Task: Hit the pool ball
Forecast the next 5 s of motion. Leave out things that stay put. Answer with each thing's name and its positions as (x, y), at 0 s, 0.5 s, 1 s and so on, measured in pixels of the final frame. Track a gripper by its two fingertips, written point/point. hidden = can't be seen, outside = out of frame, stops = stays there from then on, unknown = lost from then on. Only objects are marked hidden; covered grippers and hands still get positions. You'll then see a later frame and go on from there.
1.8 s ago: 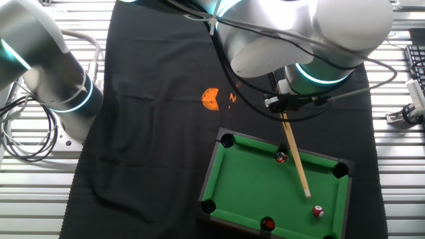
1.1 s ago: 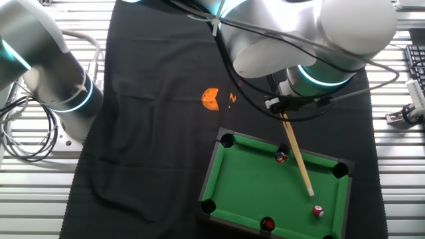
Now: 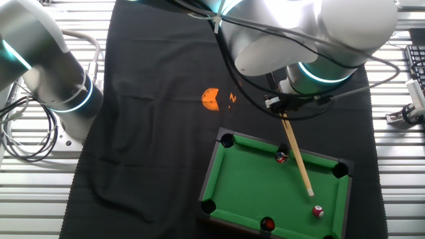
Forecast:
wooden pool cue: (290, 131) (290, 133) (292, 135) (292, 137) (293, 138) (294, 140) (295, 143) (296, 148) (298, 151) (299, 151) (301, 154)
maroon pool ball: (318, 211) (318, 211) (318, 211) (318, 211) (318, 211) (318, 212) (321, 216) (325, 221) (326, 223) stops
gripper: (278, 111)/(283, 110) (278, 112)/(284, 111) (280, 114)/(285, 113) (280, 116)/(285, 114) (280, 117)/(285, 115) (281, 119)/(286, 117) (281, 121)/(286, 119) (282, 125)/(287, 124) (283, 128)/(288, 126) stops

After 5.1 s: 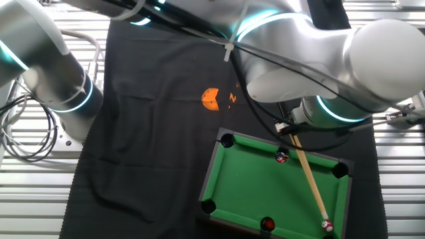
wooden pool cue: (301, 154) (301, 154) (300, 154) (302, 159) (302, 165) (301, 157) (300, 151) (297, 151) stops
maroon pool ball: (327, 226) (327, 226) (327, 227) (327, 229) (327, 235) hidden hidden hidden hidden hidden hidden
gripper: (287, 129)/(292, 128) (286, 132)/(291, 130) (287, 129)/(292, 127) (287, 132)/(292, 130) (287, 138)/(292, 136) (286, 131)/(291, 129) (286, 127)/(291, 126) stops

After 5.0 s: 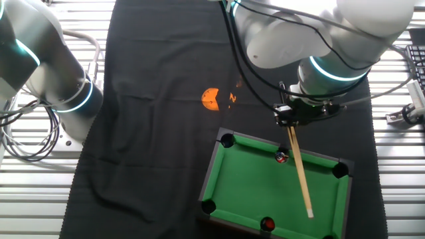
wooden pool cue: (296, 149) (295, 147) (293, 142) (288, 139) (285, 139) (283, 139) (280, 137) (271, 139) (264, 143) stops
gripper: (286, 126)/(292, 126) (285, 124)/(291, 124) (283, 117)/(288, 117) (280, 115)/(286, 115) (278, 116)/(283, 116) (276, 116)/(281, 116) (274, 114)/(279, 114) (267, 117)/(272, 117) (261, 120)/(266, 120) stops

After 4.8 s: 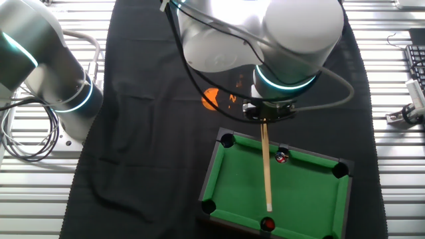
wooden pool cue: (266, 144) (265, 144) (265, 143) (265, 144) (265, 145) (268, 145) (288, 129) (327, 124) (359, 123) stops

